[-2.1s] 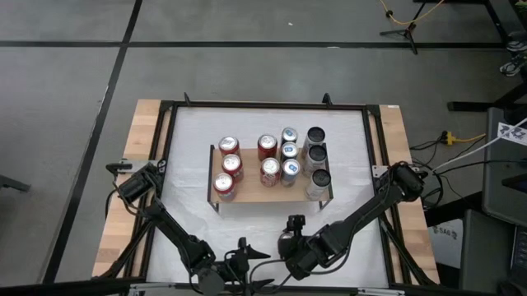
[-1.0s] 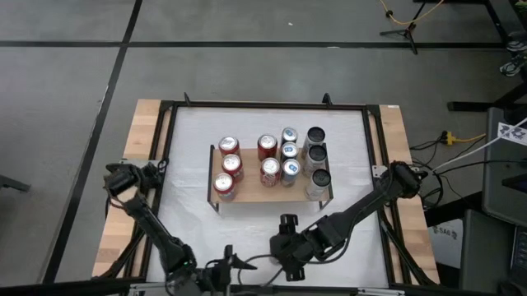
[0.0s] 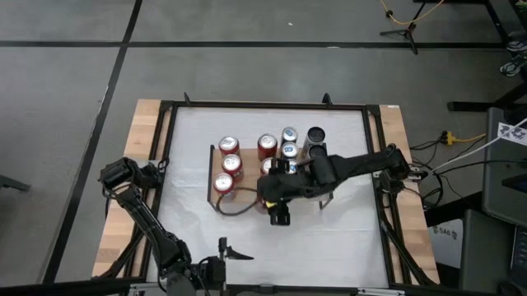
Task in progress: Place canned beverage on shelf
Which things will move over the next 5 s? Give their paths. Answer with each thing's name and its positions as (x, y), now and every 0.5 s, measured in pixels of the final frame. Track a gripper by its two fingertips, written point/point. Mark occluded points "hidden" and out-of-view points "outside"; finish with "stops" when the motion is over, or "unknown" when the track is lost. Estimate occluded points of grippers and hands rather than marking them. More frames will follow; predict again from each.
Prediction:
red soda can: (264, 201) (265, 194) (265, 192) stops
robot's right gripper: (263, 207)/(264, 187) (264, 199)/(264, 179) (264, 197)/(265, 177) (265, 196)/(265, 177) (265, 197)/(264, 177) (265, 197)/(264, 178) (263, 198)/(263, 178) (259, 198)/(258, 179) (259, 199)/(258, 179) (262, 198)/(261, 178) (264, 198)/(263, 178)

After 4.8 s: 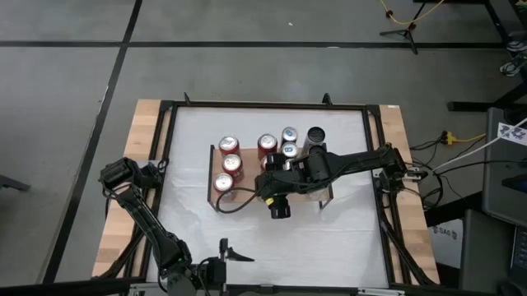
robot's left gripper: (255, 261)/(255, 286) (255, 261)/(255, 286) (255, 261)/(255, 286) (255, 261)/(255, 286) (255, 261)/(255, 286) (258, 259)/(259, 284) (262, 256)/(262, 281) (265, 251)/(267, 275) (275, 234)/(279, 257) (253, 199)/(256, 220) (198, 145)/(199, 153)
robot's right gripper: (264, 198)/(263, 178) (264, 198)/(263, 178) (264, 197)/(263, 178) (265, 200)/(264, 175) (264, 200)/(263, 174) (264, 202)/(263, 176) (263, 200)/(262, 174) (267, 194)/(266, 166) (294, 206)/(289, 175) (330, 199)/(322, 166) (363, 170)/(357, 137)

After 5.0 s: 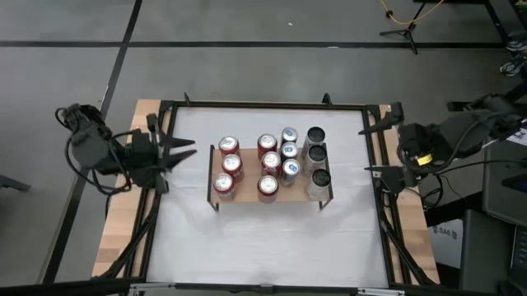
robot's left gripper: (198, 145)/(199, 153) (190, 147)/(190, 148) (189, 151)/(189, 151) (190, 152)/(190, 152) (196, 150)/(196, 150) (202, 149)/(202, 149) (206, 151)/(206, 151) stops
robot's right gripper: (363, 170)/(357, 137) (359, 171)/(355, 140) (365, 173)/(359, 147) (364, 178)/(356, 153) (357, 181)/(350, 156) (343, 183)/(337, 159) (341, 178)/(336, 154) (337, 181)/(333, 158) (336, 180)/(333, 158) (333, 183)/(330, 161) (331, 179)/(330, 157)

